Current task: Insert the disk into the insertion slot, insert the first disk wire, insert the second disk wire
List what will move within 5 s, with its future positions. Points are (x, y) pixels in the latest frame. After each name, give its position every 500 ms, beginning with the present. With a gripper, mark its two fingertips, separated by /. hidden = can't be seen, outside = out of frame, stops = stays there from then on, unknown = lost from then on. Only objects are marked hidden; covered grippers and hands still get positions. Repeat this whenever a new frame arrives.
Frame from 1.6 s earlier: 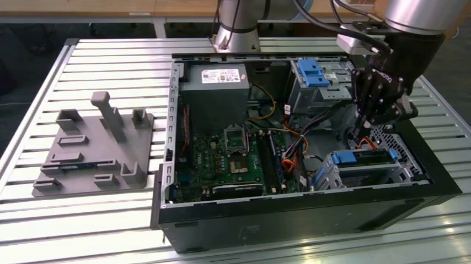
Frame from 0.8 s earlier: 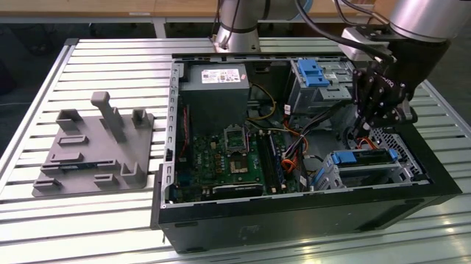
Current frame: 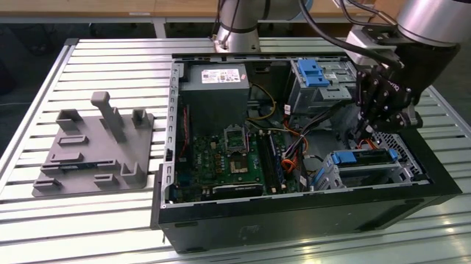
gripper: (359, 137)/(361, 139) (362, 141)/(363, 143) (364, 145)/(365, 147) (364, 146)/(365, 148) (364, 146)/(365, 148) (365, 147)/(366, 149) (365, 147)/(366, 149) stops

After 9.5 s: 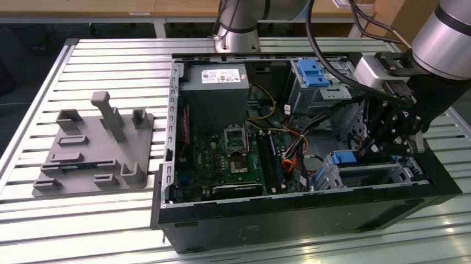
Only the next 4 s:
gripper: (365, 154)/(366, 156) (364, 153)/(367, 157) (367, 143)/(373, 156) (373, 133)/(380, 146) (379, 123)/(387, 135) (382, 118)/(390, 131) (382, 118)/(390, 131) (382, 118)/(390, 131) (385, 123)/(387, 126)

